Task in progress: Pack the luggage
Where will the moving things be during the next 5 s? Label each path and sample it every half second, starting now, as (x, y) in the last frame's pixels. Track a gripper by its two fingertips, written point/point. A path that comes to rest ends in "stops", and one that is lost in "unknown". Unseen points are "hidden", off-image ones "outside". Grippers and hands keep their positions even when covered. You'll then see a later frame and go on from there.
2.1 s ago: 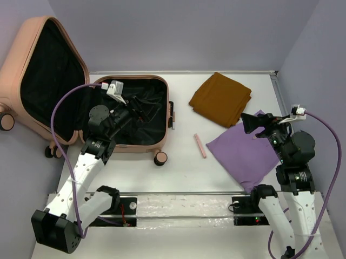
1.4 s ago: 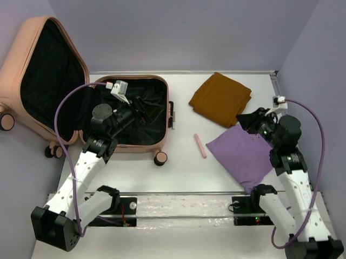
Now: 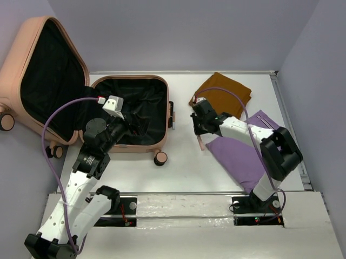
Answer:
slim pink box: (199, 138) (154, 113) (136, 111) stops
small pink tube with pale cap: (174, 120) (174, 120) (174, 120) (174, 120) hidden hidden hidden hidden (152, 118) (155, 119) (156, 119)
robot's left gripper: (134, 113)/(151, 117) (125, 112)/(143, 114) stops
robot's right gripper: (196, 130)/(197, 130) (146, 97)/(158, 96) (179, 113)/(182, 113) (178, 123)/(183, 122) (173, 127)/(179, 126) (175, 125)/(180, 124) (180, 123)/(181, 123) (186, 111)/(187, 111) (155, 110)/(168, 107) (178, 115)/(186, 115) (172, 120)/(180, 122)

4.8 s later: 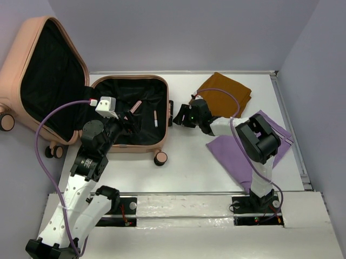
black cylindrical bottle: (171, 113) (171, 113) (172, 114) (183, 117) (189, 120) (187, 100) (160, 99) hidden (105, 127) stops
robot's left gripper: (124, 112)/(142, 114) (124, 112)/(142, 114) (124, 112)/(142, 114) (124, 112)/(142, 114) (124, 112)/(142, 114) (124, 112)/(142, 114) (121, 112)/(139, 113) (127, 112)/(144, 114) (194, 124)/(207, 132) (207, 134)/(220, 142) (218, 137)/(226, 143)
robot's right gripper: (174, 120)/(182, 122) (168, 117)/(175, 120) (168, 118)/(173, 120) (181, 121)/(187, 122) (188, 126)/(194, 126) (186, 109)/(192, 108) (146, 109)/(157, 107) (192, 97)/(199, 97) (253, 109)/(264, 119) (262, 110)/(274, 121) (261, 119)/(273, 132)

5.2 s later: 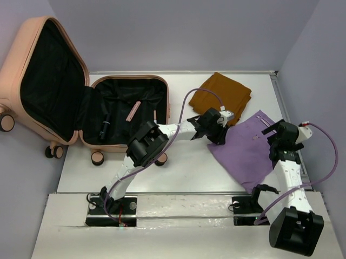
folded purple garment: (250, 149) (247, 151) (246, 150) (245, 149) (248, 141) (248, 135) (225, 128) (178, 95) (136, 104) (136, 107) (136, 108)
robot's left gripper: (222, 141)/(225, 144) (220, 148)/(220, 148) (220, 149)/(220, 149) (220, 149)/(220, 149) (230, 150)/(230, 150) (223, 132)/(223, 132) (212, 127)/(212, 127) (151, 56)/(151, 56) (102, 114)/(103, 113) (105, 100)/(116, 95) (119, 113)/(132, 109)
robot's right gripper: (270, 130)/(282, 145) (277, 145)/(285, 161) (271, 139)/(276, 149) (271, 140)/(272, 142) (279, 121)/(280, 122) (271, 124)/(272, 125) (244, 108)/(245, 109) (191, 64)/(191, 65) (143, 102)/(143, 102) (150, 92)/(158, 93) (186, 91)/(186, 91)

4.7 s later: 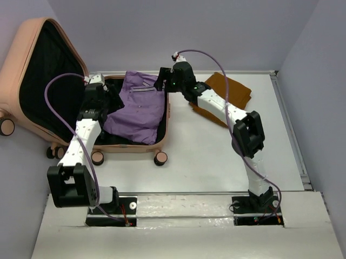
folded brown garment: (221, 100) (221, 100) (221, 100) (221, 100) (221, 100) (221, 100) (221, 100) (221, 100) (221, 100) (223, 107) (227, 116)
robot's left gripper: (109, 107)/(122, 102) (125, 110)/(138, 107) (107, 115)/(121, 110) (93, 121)/(109, 112) (104, 131)/(117, 122) (110, 123)/(110, 123) (105, 116)/(106, 116) (98, 130)/(113, 120) (146, 114)/(164, 114) (183, 123)/(200, 127) (194, 118)/(210, 122)
robot's right gripper: (155, 85)/(167, 85) (209, 99)/(214, 100) (210, 110)/(218, 112) (205, 112)/(213, 113) (204, 112)/(211, 113) (203, 112)/(210, 113) (202, 113)/(209, 113) (205, 112)/(218, 114) (230, 114)/(244, 121) (232, 124)/(233, 125) (230, 132)/(244, 140)

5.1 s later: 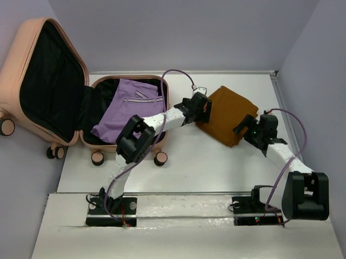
pink suitcase: (84, 96) (84, 96) (84, 96) (84, 96) (84, 96) (84, 96) (84, 96) (84, 96) (84, 95) (91, 94) (113, 98)
folded brown garment: (227, 116) (227, 116) (227, 115) (226, 115) (208, 102) (166, 87) (130, 115) stops
robot's left gripper: (190, 116)/(206, 119) (192, 117)/(207, 119) (197, 117)/(207, 118) (202, 121)/(203, 121) (196, 107)/(197, 107) (131, 90)/(133, 90) (86, 110)/(104, 100) (48, 139)/(66, 120) (37, 139)/(53, 122) (50, 114)/(51, 113) (113, 104)/(134, 111)
robot's right gripper: (235, 129)/(248, 138) (244, 118)/(255, 129) (243, 110)/(248, 117) (240, 113)/(241, 114) (230, 91)/(230, 92) (174, 75)/(174, 75) (140, 99)/(152, 101) (158, 90)/(173, 87) (169, 98)/(184, 93) (169, 102)/(183, 97) (175, 106)/(189, 104)

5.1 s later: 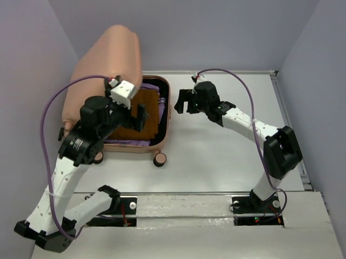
pink suitcase: (116, 99) (128, 109) (128, 109) (130, 109) (152, 118) (175, 128) (173, 126) (175, 126) (177, 126) (177, 123) (177, 118)
folded purple garment: (131, 113) (131, 113) (131, 113) (132, 114) (152, 124) (177, 138) (178, 136) (179, 135) (180, 134) (180, 131) (180, 125)
folded brown garment: (131, 115) hidden hidden hidden hidden hidden (179, 134) hidden hidden hidden hidden
robot's left gripper: (128, 104)/(147, 114) (141, 81)/(142, 82) (79, 87)/(79, 87) (81, 107)/(81, 107) (108, 108)/(108, 108) (129, 130)/(129, 130) (130, 139)/(130, 139) (122, 99)/(122, 99) (121, 51)/(129, 47) (133, 74)/(142, 71) (135, 96)/(143, 92)
robot's right gripper: (177, 106)/(191, 105) (198, 103)/(198, 103) (194, 110)/(194, 110) (190, 111)/(190, 111) (208, 105)/(208, 105) (211, 103)/(211, 103) (182, 70)/(193, 71) (216, 103)/(216, 103) (199, 168)/(199, 168) (210, 164)/(210, 164) (218, 134)/(218, 134)

